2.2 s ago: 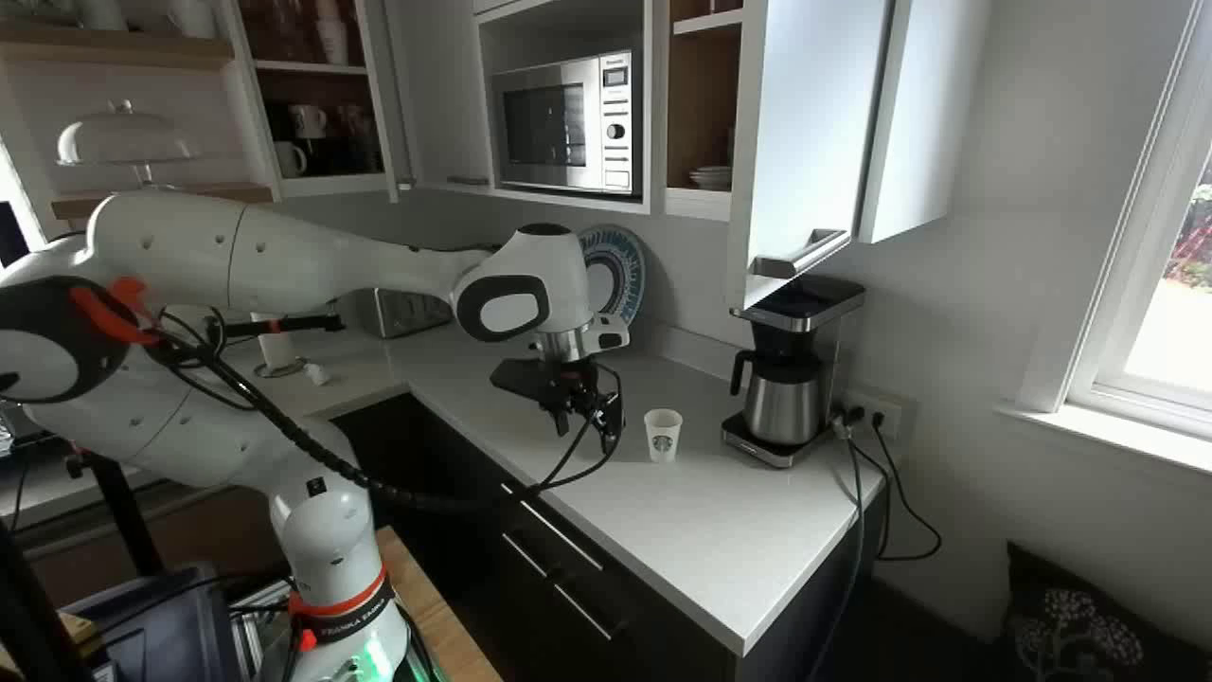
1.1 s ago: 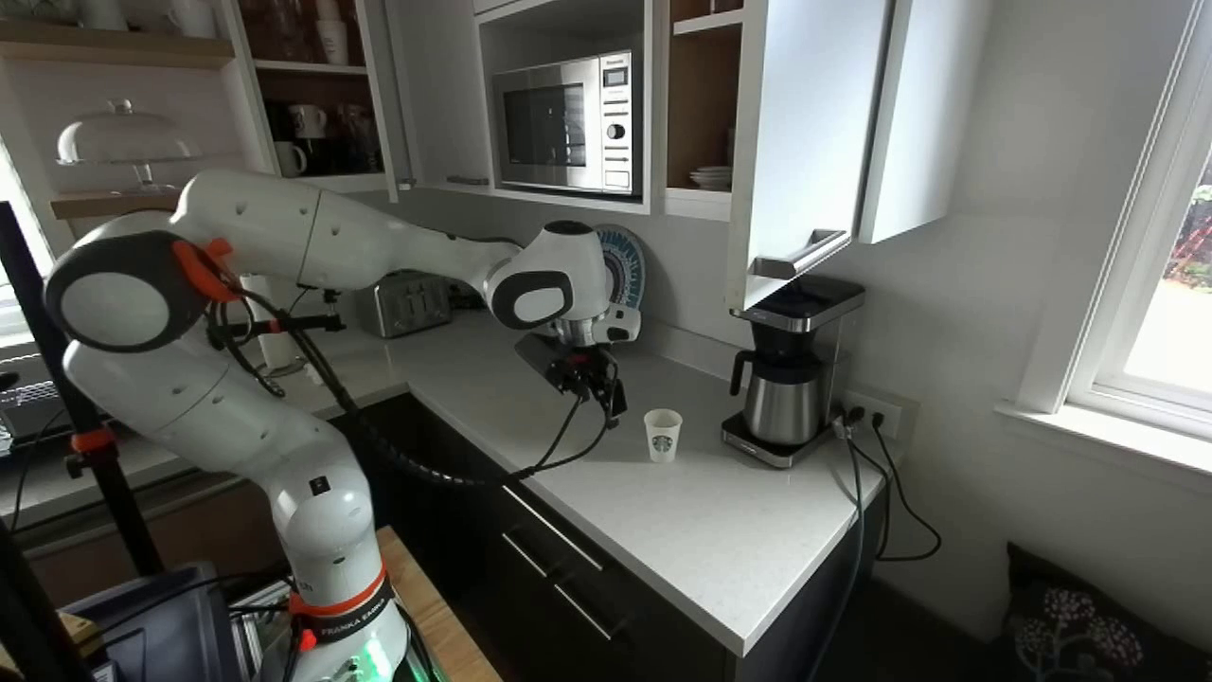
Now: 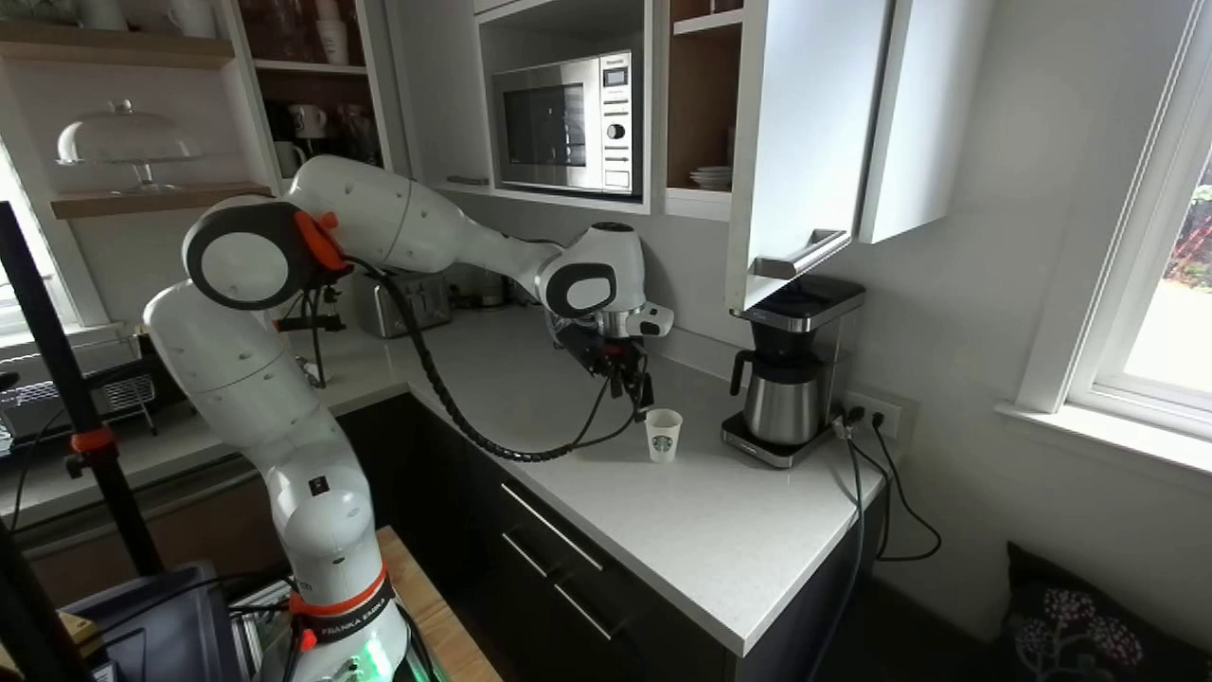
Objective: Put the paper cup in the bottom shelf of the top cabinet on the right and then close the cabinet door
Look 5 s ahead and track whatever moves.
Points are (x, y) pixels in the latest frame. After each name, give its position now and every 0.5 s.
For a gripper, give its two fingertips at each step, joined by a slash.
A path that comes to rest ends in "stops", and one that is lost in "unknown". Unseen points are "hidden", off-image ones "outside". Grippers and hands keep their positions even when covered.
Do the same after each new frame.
white paper cup: (663, 434) (663, 434) (663, 434) (665, 434) (667, 434) (665, 435) (666, 430) (672, 398) (670, 361) (673, 347) (686, 311)
gripper: (641, 420)/(618, 399) (646, 420)/(624, 400) (663, 440)/(643, 420) (671, 443)/(655, 420) (673, 446)/(660, 421) (670, 449)/(665, 438) (668, 439)/(668, 438) (681, 404)/(681, 403) (678, 357)/(677, 357) (678, 356)/(677, 356) (696, 315)/(696, 314)

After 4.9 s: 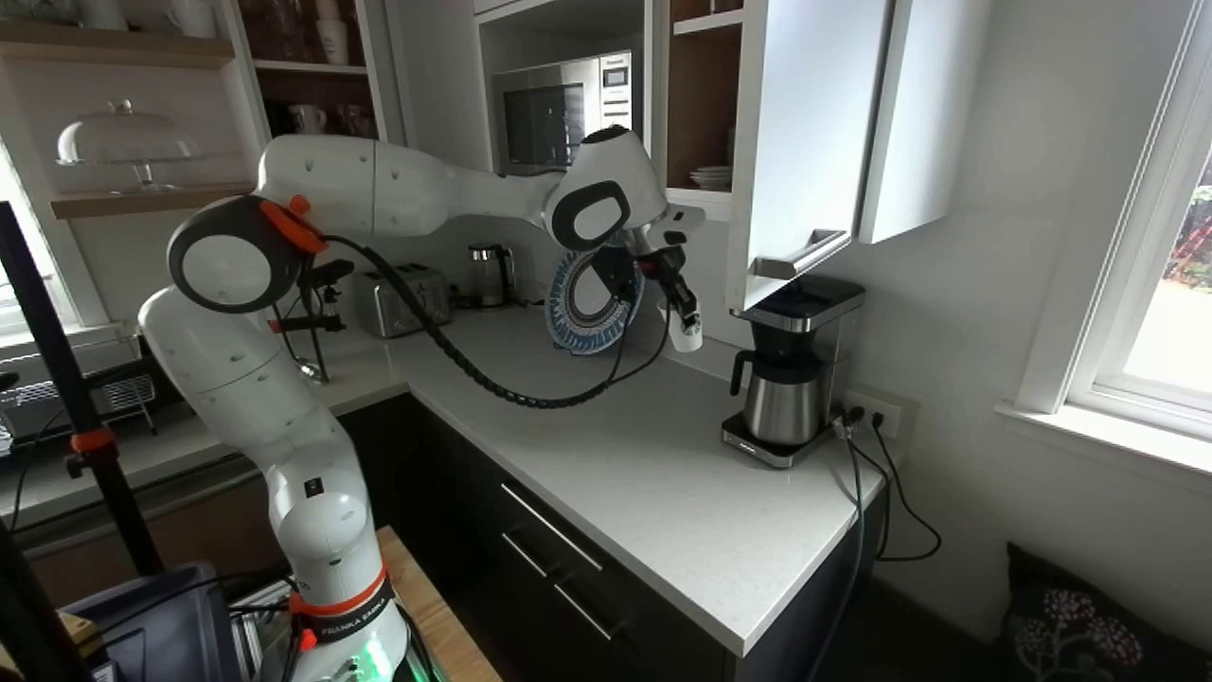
white paper cup: (684, 324) (693, 275) (696, 227) (697, 178) (705, 156) (726, 155) (735, 155) (740, 155) (744, 155) hidden hidden
gripper: (691, 326)/(690, 325) (702, 279)/(701, 278) (709, 217)/(708, 217) (709, 175)/(708, 175) (716, 155)/(716, 155) (737, 155)/(736, 154) (754, 162)/(753, 160) (760, 178)/(754, 162) (766, 171)/(758, 140) (776, 175)/(771, 142) (780, 163)/(775, 130)

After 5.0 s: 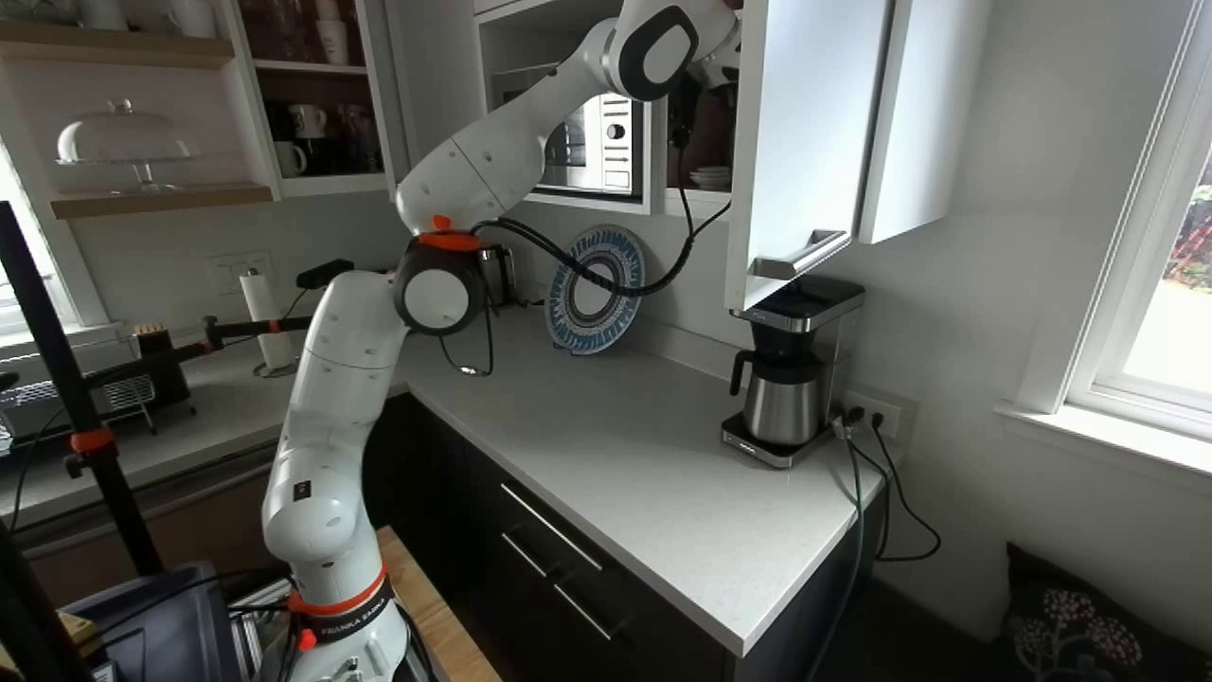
gripper: (780, 163)/(775, 130) (782, 137)/(770, 106) (778, 120)/(752, 97) (730, 114)/(699, 96) (712, 100)/(672, 91) (687, 130)/(647, 121) (684, 163)/(644, 148) (684, 159)/(641, 146) (663, 149)/(612, 140) (665, 154)/(608, 147) (669, 152)/(606, 151)

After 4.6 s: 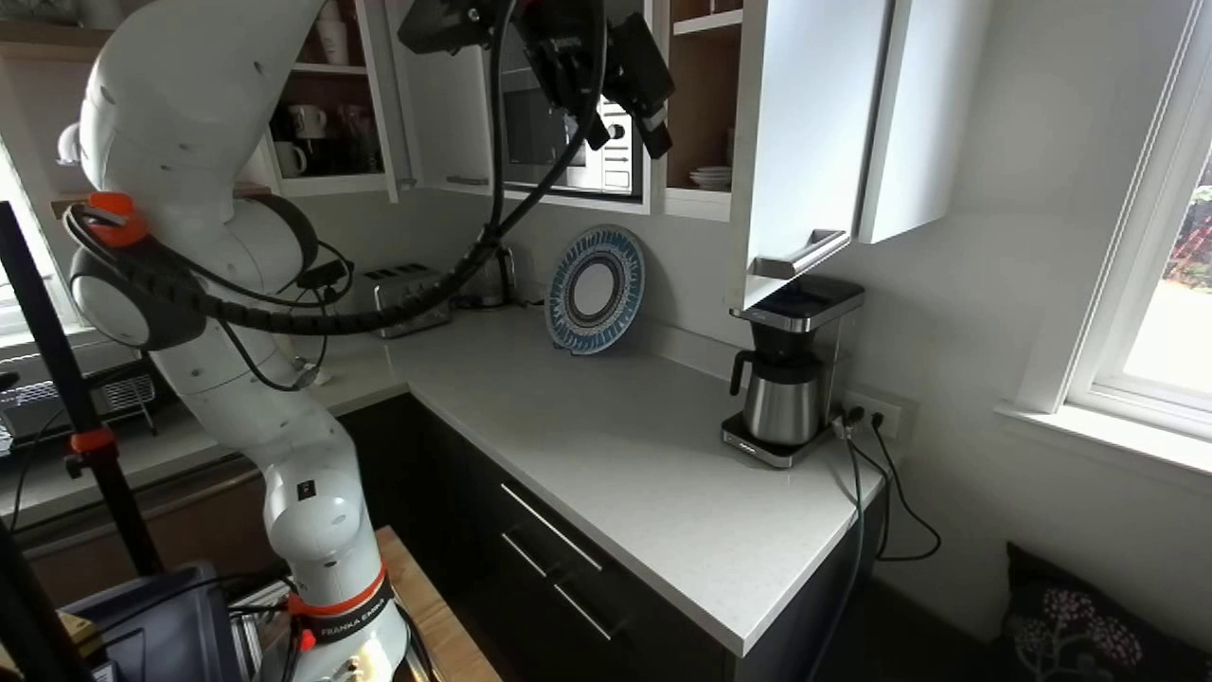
white cabinet door with metal handle: (809, 133) (809, 133) (809, 133) (813, 133) (810, 133) (785, 131) (760, 128) (737, 124) (732, 121) stops
gripper: (663, 155)/(606, 149) (673, 155)/(608, 154) (725, 132)/(650, 130) (761, 141)/(681, 141) (775, 134)/(691, 137) (739, 138)/(663, 130) (673, 102)/(609, 91) (633, 94)/(579, 76) (606, 80)/(557, 62) (595, 76)/(546, 59) (623, 80)/(576, 64)

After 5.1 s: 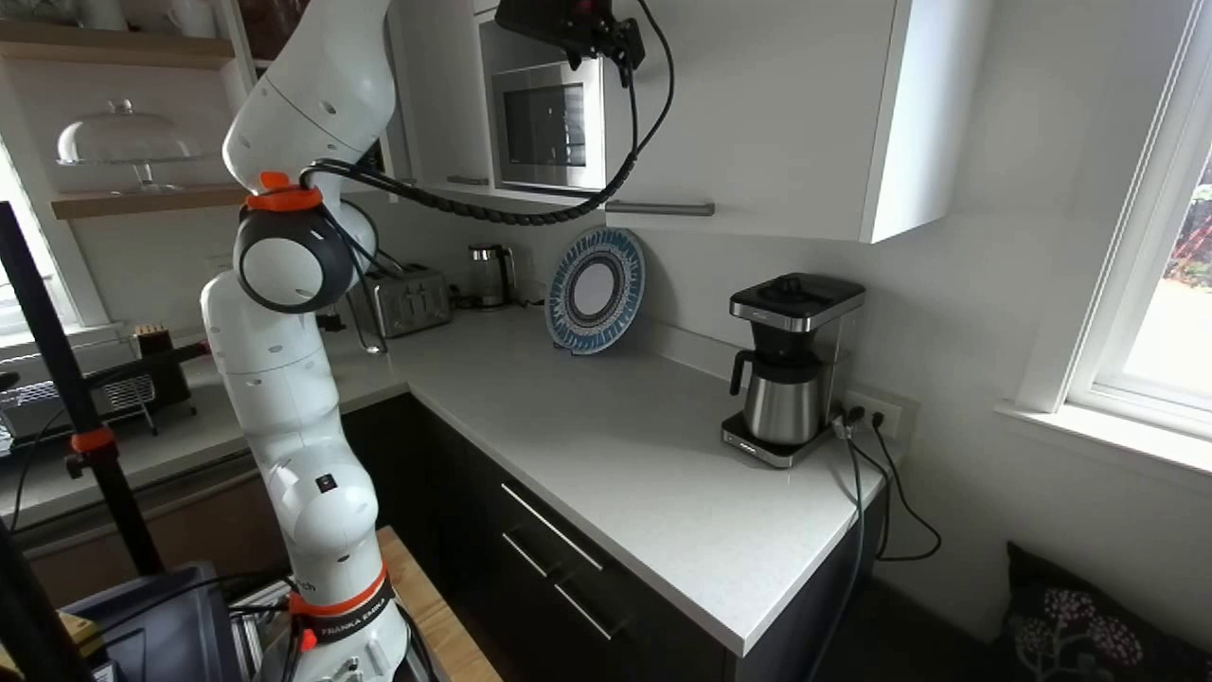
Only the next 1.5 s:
white cabinet door with metal handle: (740, 114) (755, 114) (765, 112) (765, 112)

